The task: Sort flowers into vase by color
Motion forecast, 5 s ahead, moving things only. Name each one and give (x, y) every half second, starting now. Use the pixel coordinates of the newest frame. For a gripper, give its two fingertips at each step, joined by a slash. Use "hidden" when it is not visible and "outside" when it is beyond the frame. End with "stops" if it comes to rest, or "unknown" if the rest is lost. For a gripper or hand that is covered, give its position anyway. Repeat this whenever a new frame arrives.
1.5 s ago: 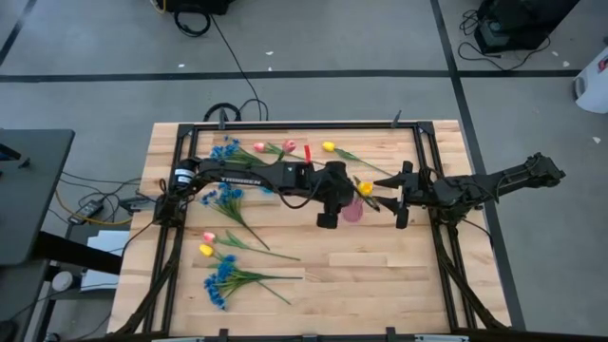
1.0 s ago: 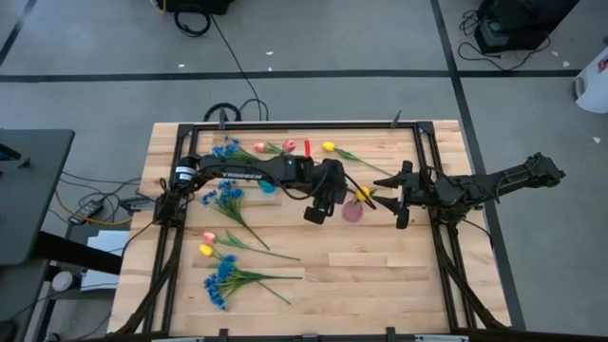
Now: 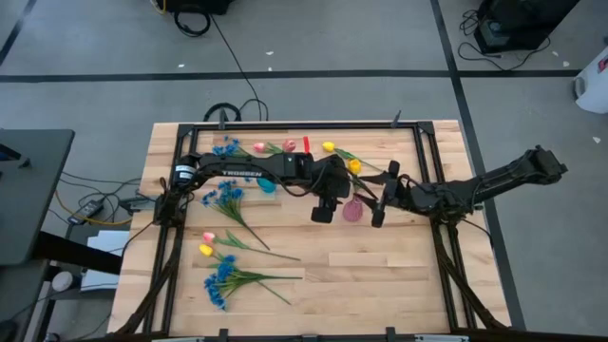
yellow tulip: (361, 161) (361, 161) (361, 161) (361, 161) (361, 161) (361, 161) (362, 159) (365, 151) (375, 137) (390, 161) (399, 173)
robot's left gripper: (344, 194)/(342, 204) (325, 223)/(321, 233) (303, 242)/(300, 251) (297, 224)/(296, 234) (294, 224)/(292, 234) (296, 222)/(295, 232) (296, 223)/(294, 233) (296, 222)/(295, 233) (296, 222)/(295, 232) (303, 216)/(302, 226) (328, 218)/(329, 228)
robot's right gripper: (353, 194)/(359, 178) (366, 191)/(370, 175) (375, 189)/(381, 177) (368, 176)/(375, 167) (364, 172)/(370, 163) (358, 166)/(364, 158) (360, 165)/(363, 161) (365, 157)/(366, 157) (371, 135)/(372, 135) (387, 166)/(387, 165) (392, 179)/(391, 178)

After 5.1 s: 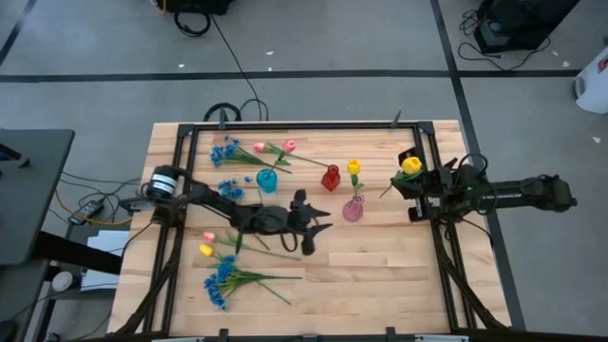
yellow tulip: (355, 186) (355, 186) (355, 186) (355, 186) (355, 183) (354, 184) (354, 177) (351, 176) (350, 176) (350, 176) (351, 167)
yellow tulip: (401, 176) (388, 181) (374, 185) (361, 187) (350, 188) (346, 186) (351, 184) (352, 185) (357, 189) (357, 188) (358, 177)
pink glass vase: (353, 209) (353, 209) (353, 209) (353, 209) (353, 206) (354, 205) (355, 203) (355, 203) (354, 203) (351, 200) (352, 191)
robot's left gripper: (331, 214)/(333, 224) (343, 201)/(349, 217) (346, 191)/(353, 210) (356, 192)/(362, 210) (358, 192)/(361, 200) (359, 192)/(361, 199) (359, 188)/(362, 195) (360, 188)/(362, 195) (359, 189)/(361, 196) (357, 191)/(359, 198) (358, 174)/(361, 180)
robot's right gripper: (390, 181)/(390, 179) (380, 184)/(380, 182) (364, 188)/(364, 187) (357, 189)/(357, 188) (349, 192)/(349, 190) (347, 192)/(347, 190) (356, 190)/(356, 188) (355, 192)/(355, 190) (357, 198)/(356, 186) (363, 187)/(366, 175) (370, 185)/(376, 174)

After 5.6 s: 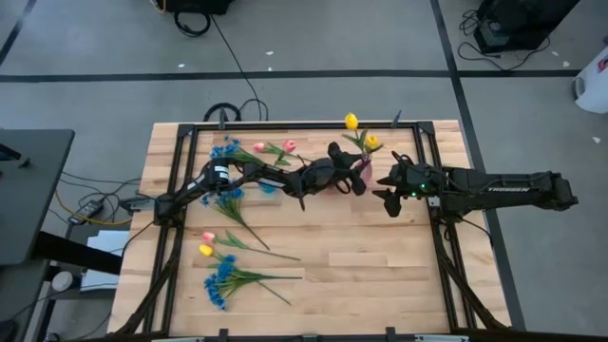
yellow tulip: (360, 145) (367, 162) stops
yellow tulip: (368, 154) (373, 173) stops
pink glass vase: (363, 173) (367, 189) stops
pink tulip: (247, 247) (247, 247) (247, 247) (247, 247) (247, 247) (247, 247) (247, 247) (247, 247) (247, 248) (254, 248) (270, 242)
robot's left gripper: (367, 156)/(371, 161) (372, 172)/(375, 178) (373, 174)/(376, 182) (368, 172)/(373, 183) (355, 182)/(360, 193) (318, 215)/(321, 227) (294, 245)/(293, 257) (266, 248)/(265, 260) (265, 252)/(264, 259) (277, 252)/(277, 253) (299, 244)/(299, 244)
robot's right gripper: (373, 192)/(377, 183) (373, 197)/(377, 187) (374, 197)/(377, 187) (373, 198)/(377, 188) (374, 198)/(376, 187) (368, 209)/(367, 197) (352, 228)/(351, 215) (339, 240)/(338, 227) (337, 240)/(336, 226) (335, 245)/(334, 231) (330, 243)/(330, 230)

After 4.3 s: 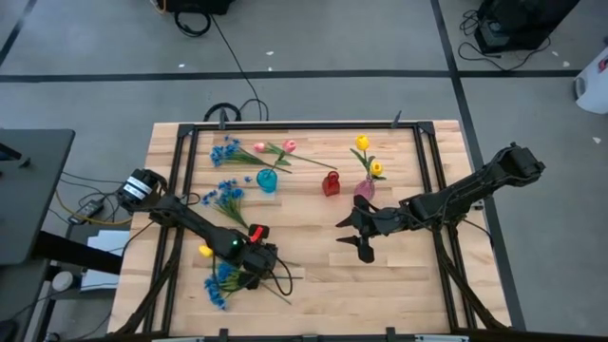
pink tulip: (248, 250) (264, 244) (279, 239) (284, 236) (281, 226) (281, 206) (282, 200) (283, 197) (284, 195) (288, 195) (294, 196)
robot's left gripper: (267, 256)/(267, 256) (294, 247)/(294, 247) (304, 238)/(304, 238) (307, 234)/(307, 234) (307, 237)/(307, 239) (315, 272)/(315, 275) (324, 262)/(325, 265) (320, 219)/(321, 225) (329, 202)/(332, 213) (331, 198)/(332, 205) (339, 200)/(340, 201)
robot's right gripper: (337, 240)/(336, 227) (331, 245)/(330, 231) (329, 244)/(329, 231) (329, 238)/(329, 229) (329, 229)/(329, 228) (329, 212)/(330, 211) (339, 207)/(339, 206) (341, 209)/(342, 208) (350, 211)/(351, 209) (351, 209)/(352, 207) (355, 207)/(364, 193)

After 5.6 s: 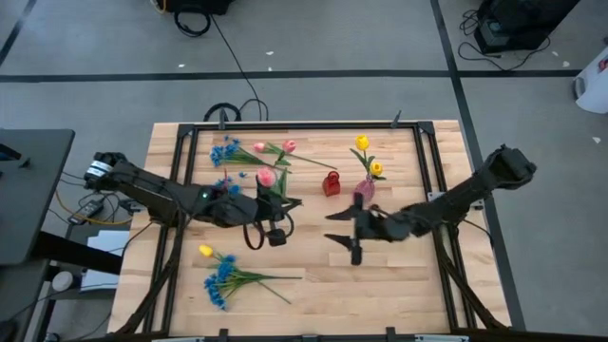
pink tulip: (277, 193) (252, 200) (228, 189) (235, 183) (242, 178) (253, 172) (265, 169) (268, 170) stops
robot's left gripper: (302, 200)/(302, 201) (277, 195)/(277, 196) (256, 187)/(256, 188) (254, 179)/(255, 180) (260, 172)/(261, 172) (269, 171)/(269, 171) (272, 173)/(273, 174) (271, 172)/(274, 178) (258, 181)/(261, 191) (251, 217)/(250, 228) (255, 220)/(253, 228)
robot's right gripper: (324, 234)/(326, 217) (287, 225)/(290, 210) (269, 211)/(273, 197) (268, 202)/(274, 189) (271, 205)/(276, 192) (273, 209)/(279, 197) (273, 209)/(279, 197) (273, 210)/(278, 198) (280, 208)/(285, 195) (279, 221)/(283, 206) (281, 234)/(283, 219)

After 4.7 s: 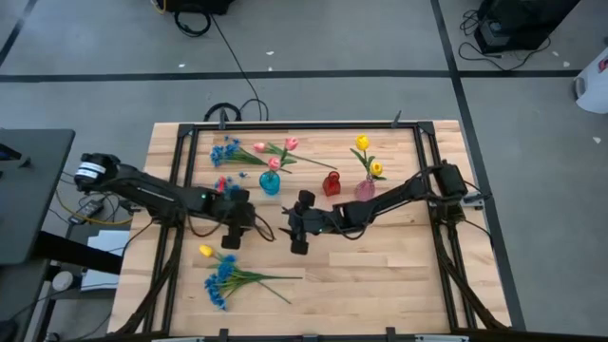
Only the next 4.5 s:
blue flower bunch: (234, 205) hidden hidden hidden (243, 205) (241, 191) (237, 171) (240, 171) (246, 166) (241, 169)
robot's left gripper: (252, 219)/(250, 230) (254, 224)/(253, 227) (268, 229)/(268, 230) (273, 227)/(273, 228) (273, 224)/(273, 226) (274, 235)/(273, 240) (277, 212)/(277, 216) (270, 197)/(272, 207) stops
robot's right gripper: (280, 229)/(283, 213) (281, 235)/(284, 219) (281, 238)/(284, 222) (284, 233)/(285, 226) (286, 229)/(286, 228) (283, 213)/(283, 212) (280, 202)/(281, 200) (285, 208)/(287, 207) stops

